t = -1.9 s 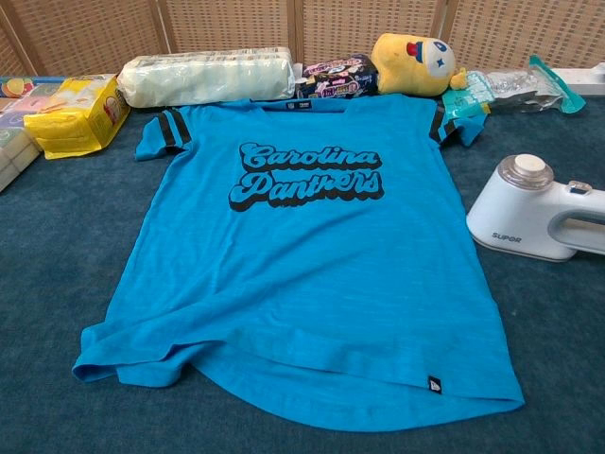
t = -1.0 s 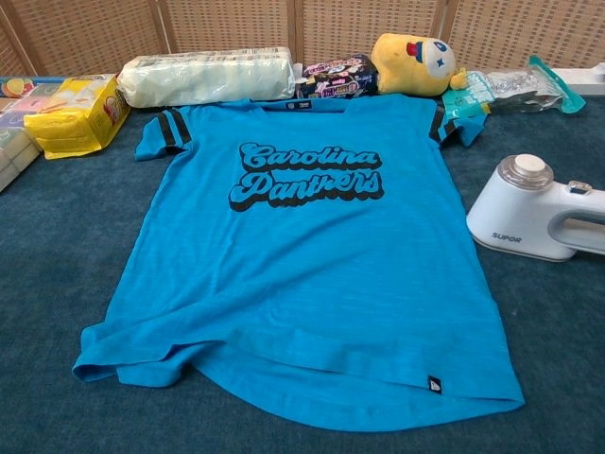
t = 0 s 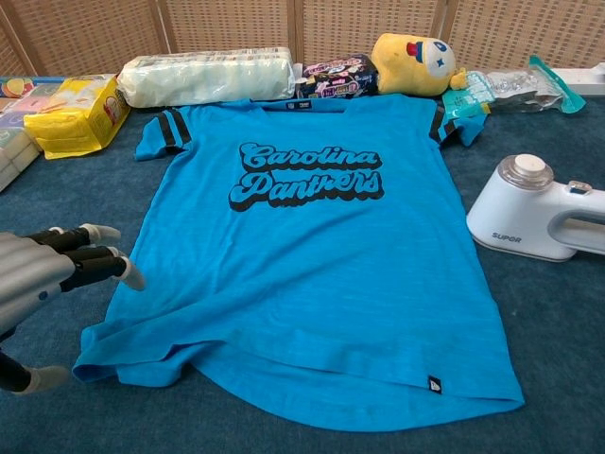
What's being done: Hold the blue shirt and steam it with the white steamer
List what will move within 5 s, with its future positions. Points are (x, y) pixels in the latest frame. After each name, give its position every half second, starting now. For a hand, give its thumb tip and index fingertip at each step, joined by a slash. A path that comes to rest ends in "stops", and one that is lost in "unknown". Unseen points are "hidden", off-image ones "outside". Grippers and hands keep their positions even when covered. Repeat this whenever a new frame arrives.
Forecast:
left robot hand: (66, 375)/(142, 286) (108, 362)/(181, 283) (150, 327)/(211, 271) (173, 285)/(212, 272) (167, 281)/(194, 295) (167, 281)/(191, 298) (172, 284)/(195, 300) stops
right robot hand: outside outside outside outside outside outside outside (597, 224)/(576, 123) (582, 224)/(562, 131) (581, 219)/(566, 140) (578, 216)/(561, 170)

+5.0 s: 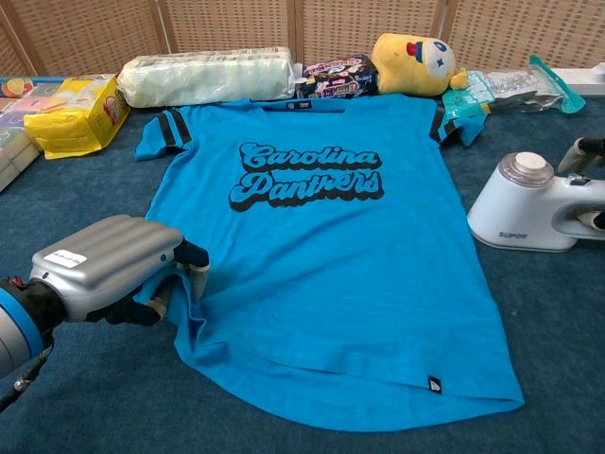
white handheld steamer: (541, 205) (542, 201) (538, 200) (531, 188) (531, 153) (513, 145) (466, 180) (411, 212) (368, 227) (369, 218) (385, 193)
right robot hand: (578, 216)/(561, 170) (576, 210)/(563, 174) (569, 204)/(560, 168) (561, 192)/(558, 155) (566, 158)/(564, 122) (547, 151)/(546, 114) (491, 183)/(491, 146) (440, 211)/(438, 174) (398, 223)/(395, 186) (398, 214)/(395, 178) (413, 189)/(413, 155)

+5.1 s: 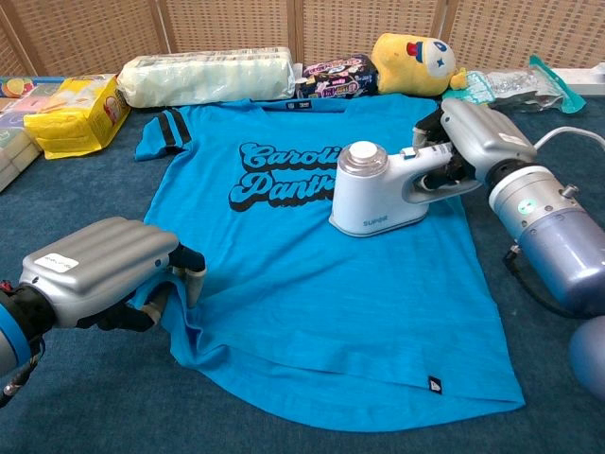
white handheld steamer: (389, 187) (408, 168) (423, 156) (390, 168) (368, 191) (348, 231) (363, 234) (402, 214) (412, 197) (382, 208) (358, 229)
right robot hand: (417, 184)/(417, 149) (434, 166)/(435, 131) (448, 152)/(450, 118) (414, 167)/(415, 134) (393, 188)/(390, 154) (380, 223)/(372, 186) (395, 225)/(385, 187) (432, 206)/(423, 171) (438, 194)/(430, 159) (407, 205)/(399, 170) (386, 224)/(376, 185)

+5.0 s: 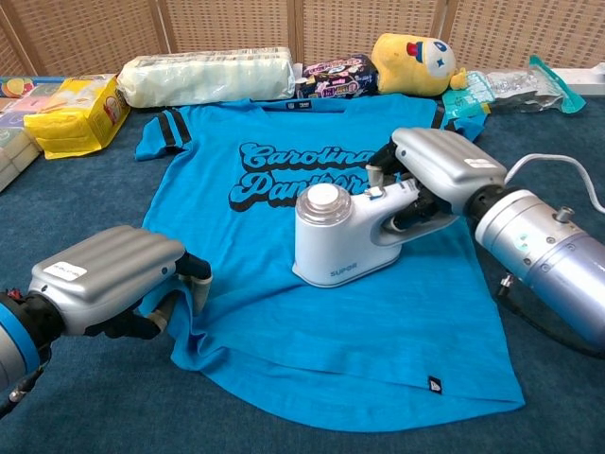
white handheld steamer: (357, 231) (394, 219) (424, 196) (412, 183) (377, 201) (349, 241) (365, 262) (387, 243) (399, 216) (417, 185) (433, 163)
right robot hand: (386, 225)/(375, 186) (422, 215)/(412, 179) (450, 194)/(444, 159) (437, 183)/(432, 149) (402, 198)/(396, 163) (380, 233)/(368, 195) (399, 251)/(386, 212) (418, 235)/(407, 196) (426, 208)/(419, 172) (442, 179)/(440, 146) (454, 159)/(454, 126)

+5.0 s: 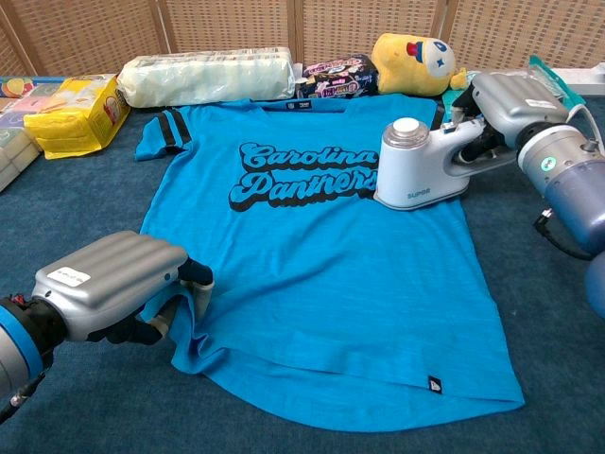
white handheld steamer: (434, 163) (414, 174) (392, 202) (380, 239) (421, 229) (462, 184) (493, 147) (521, 132) (538, 140) (533, 146) (532, 148)
right robot hand: (456, 158)/(456, 125) (437, 171)/(435, 138) (417, 199)/(411, 164) (410, 234)/(400, 196) (454, 224)/(444, 186) (493, 181)/(487, 142) (521, 146)/(522, 108) (548, 132)/(553, 97) (566, 143)/(571, 110) (558, 152)/(568, 80) (562, 156)/(575, 71)

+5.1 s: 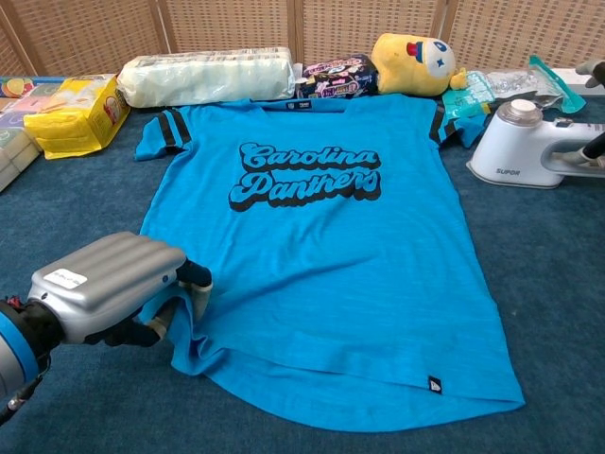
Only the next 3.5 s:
blue Carolina Panthers shirt: (318, 257) (318, 257) (313, 259) (306, 263) stops
left robot hand: (177, 302)/(197, 319) (173, 304)/(194, 319) (150, 333)/(180, 330) (115, 381)/(173, 322) (101, 369)/(189, 243) (65, 322)/(139, 204) outside outside

